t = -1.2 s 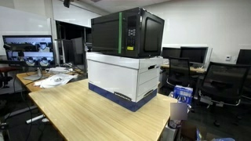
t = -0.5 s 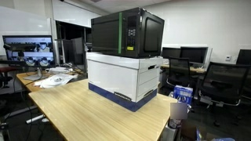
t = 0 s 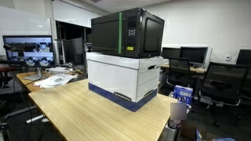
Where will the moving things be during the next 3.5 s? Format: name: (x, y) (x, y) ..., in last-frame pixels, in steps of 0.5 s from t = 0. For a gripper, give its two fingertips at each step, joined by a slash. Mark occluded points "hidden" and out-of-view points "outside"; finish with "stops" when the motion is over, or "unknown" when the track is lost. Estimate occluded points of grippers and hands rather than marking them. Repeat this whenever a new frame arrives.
gripper: outside (55, 6)/(55, 6) (71, 18)/(71, 17) (83, 25)/(83, 25) (91, 28)/(90, 28) (91, 29)/(90, 29) (82, 24)/(81, 27) (68, 16)/(67, 22)

